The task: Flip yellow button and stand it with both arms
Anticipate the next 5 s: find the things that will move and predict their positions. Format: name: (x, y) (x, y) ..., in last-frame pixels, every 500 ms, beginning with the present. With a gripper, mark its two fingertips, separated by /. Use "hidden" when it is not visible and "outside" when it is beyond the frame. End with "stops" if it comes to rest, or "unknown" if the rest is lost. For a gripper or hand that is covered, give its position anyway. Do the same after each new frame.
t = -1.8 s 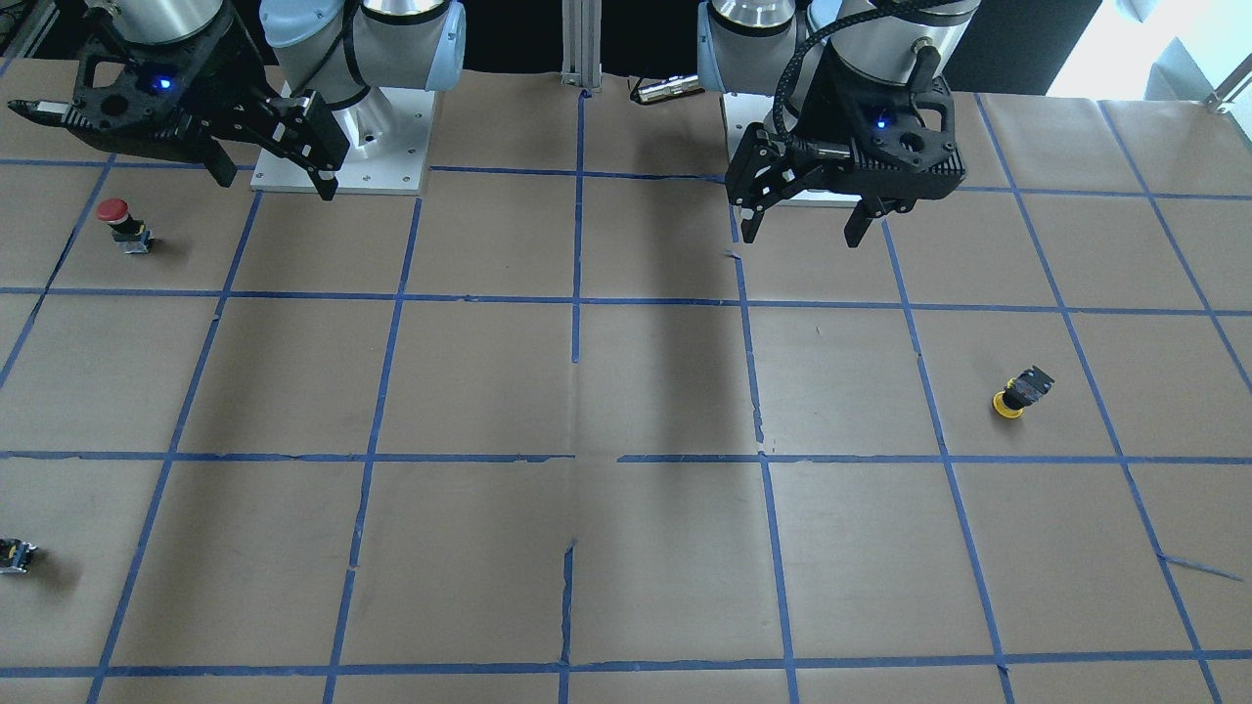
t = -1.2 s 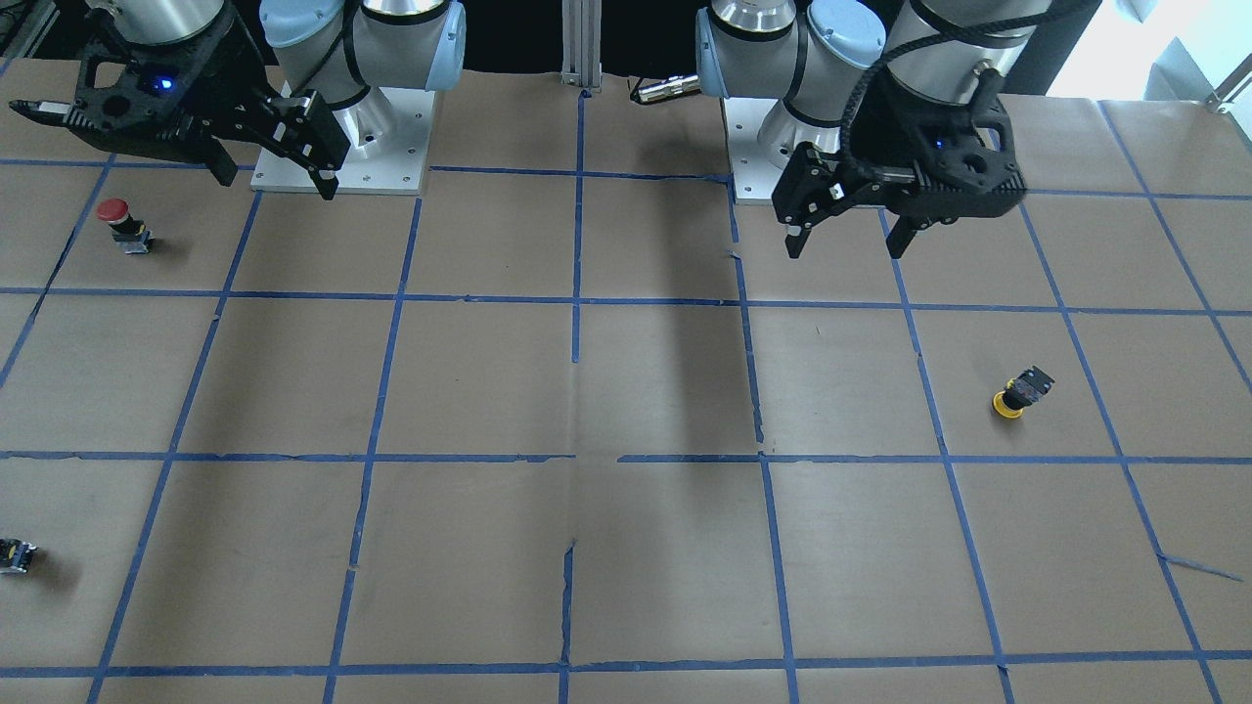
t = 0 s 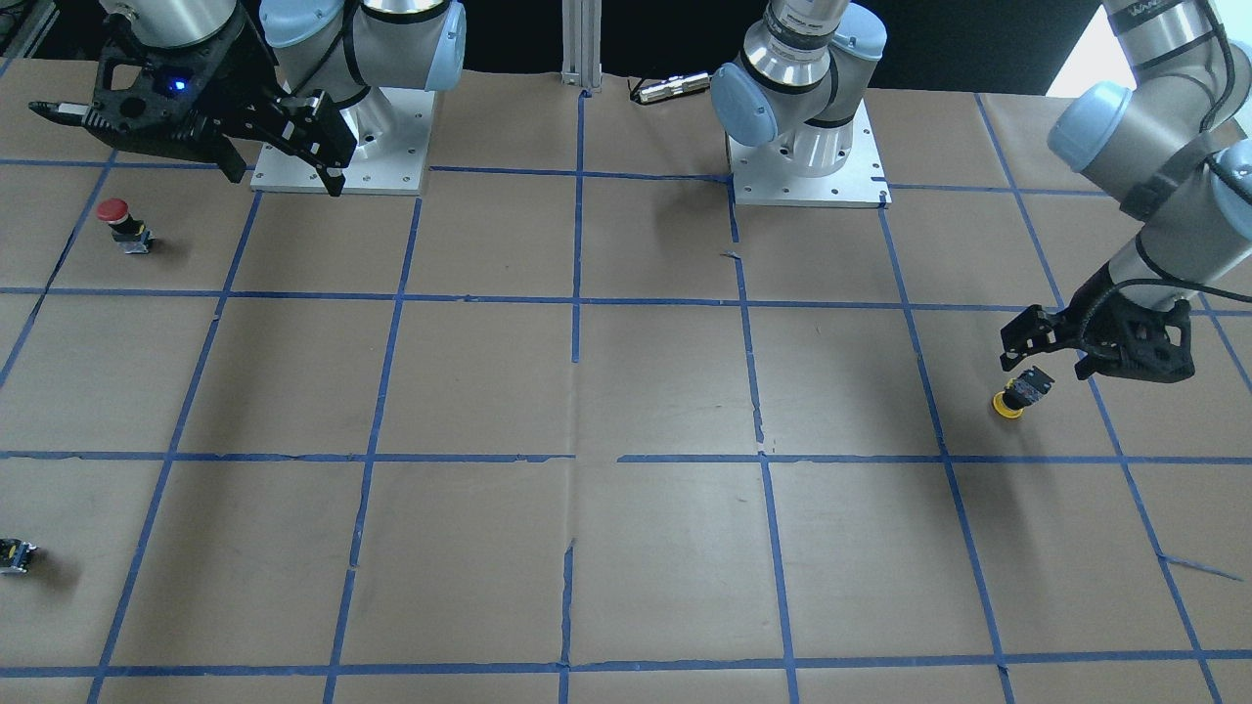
yellow push button: (1021, 393) (1021, 393) (1021, 393) (987, 394) (921, 396) (783, 372) (630, 325) (516, 273) (452, 238) (432, 216) (418, 196)
robot's left gripper: (1073, 373)/(1004, 364) (1061, 402)/(997, 368) (1047, 397)/(991, 357) (1031, 390)/(1004, 371) (972, 399)/(947, 379) (788, 378)/(774, 352) (616, 327)/(614, 295) (502, 276)/(509, 241) (456, 247)/(467, 210) (434, 224)/(447, 184) (416, 203)/(432, 160)
robot's right gripper: (335, 188)/(244, 176) (336, 188)/(245, 175) (336, 188)/(246, 176) (336, 188)/(246, 176) (335, 188)/(245, 176) (327, 203)/(238, 188) (295, 224)/(220, 206) (320, 230)/(265, 208) (349, 224)/(316, 201) (372, 214)/(353, 189) (381, 205)/(371, 177)

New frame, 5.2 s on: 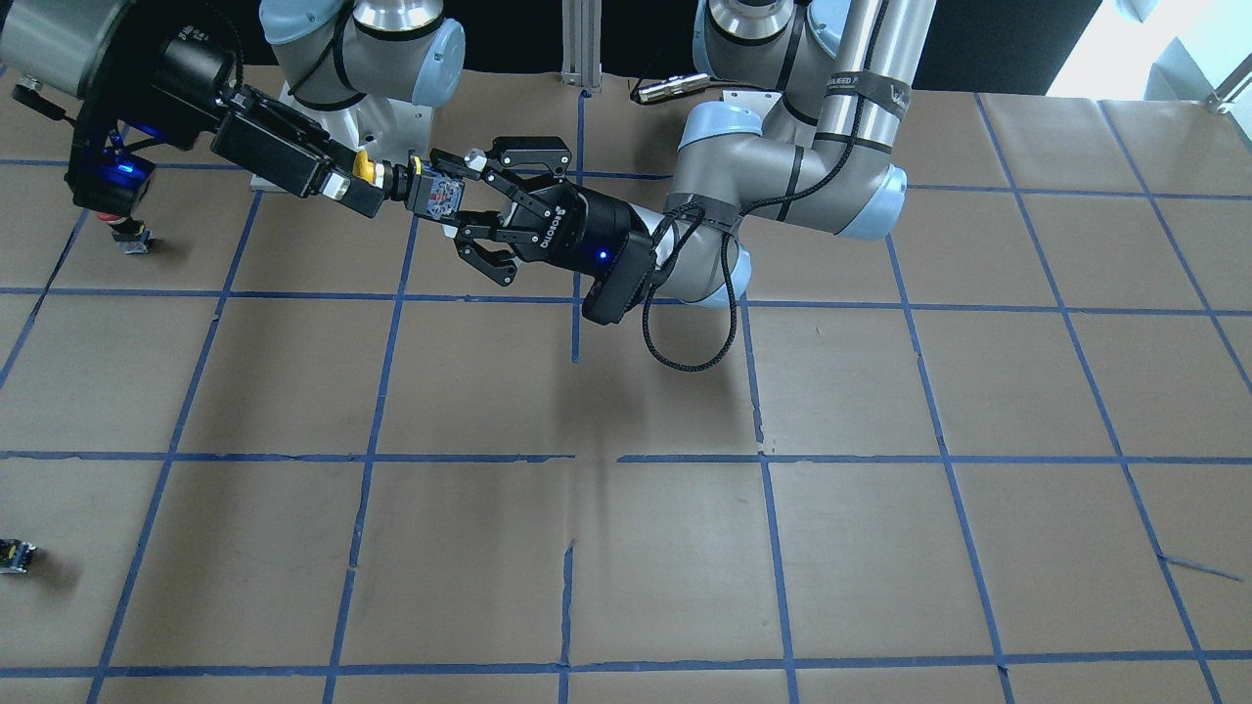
yellow push button: (411, 186) (408, 180) (405, 174) (389, 171) (341, 182) (293, 193) (229, 218) (161, 247) (108, 294) (60, 345) (44, 367)
robot's left gripper: (413, 198)/(429, 156) (410, 193)/(427, 151) (409, 186)/(426, 143) (407, 178)/(429, 122) (395, 185)/(420, 79) (472, 258)/(445, 152) (657, 305)/(581, 238) (883, 284)/(790, 260) (904, 246)/(811, 230) (882, 216)/(790, 203) (884, 197)/(791, 184)
robot's right gripper: (380, 202)/(372, 174) (378, 196)/(372, 171) (389, 194)/(385, 179) (389, 192)/(386, 181) (366, 192)/(364, 181) (281, 215)/(282, 206) (202, 236)/(191, 236) (165, 257)/(138, 267) (134, 308)/(106, 324) (65, 348)/(39, 368) (68, 371)/(45, 394)

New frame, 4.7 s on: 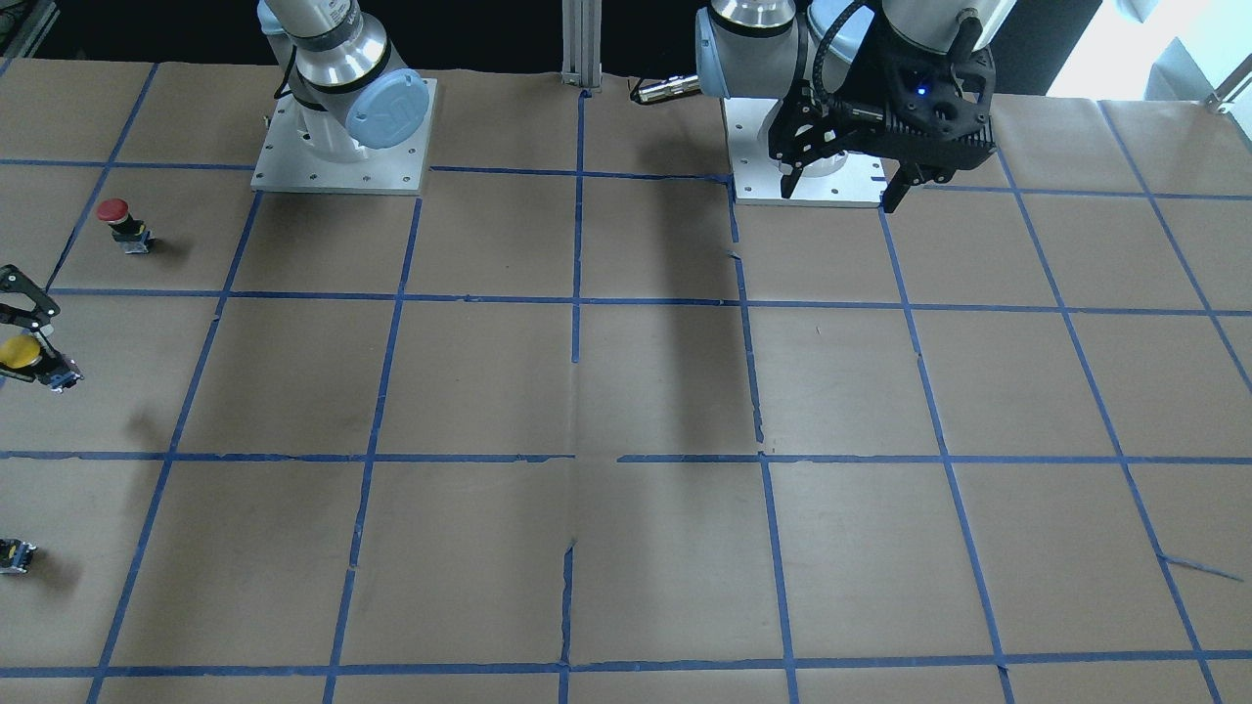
yellow push button: (41, 364) (47, 369) (52, 375) (57, 383) stops
robot's left gripper: (881, 208)/(788, 195) (884, 196)/(791, 183) (890, 201)/(795, 189) (895, 213)/(802, 208) (898, 212)/(806, 211) (902, 206)/(810, 206) (909, 204)/(816, 206) (909, 206)/(816, 208) (900, 213)/(810, 215) stops
robot's right gripper: (62, 359)/(37, 381) (68, 373)/(47, 395) (72, 370)/(52, 393) (77, 366)/(56, 391) (81, 349)/(37, 400) (68, 335)/(6, 393) (87, 290)/(12, 334) (174, 256)/(95, 265) (303, 227)/(220, 204) (318, 192)/(234, 162) (318, 194)/(233, 166)

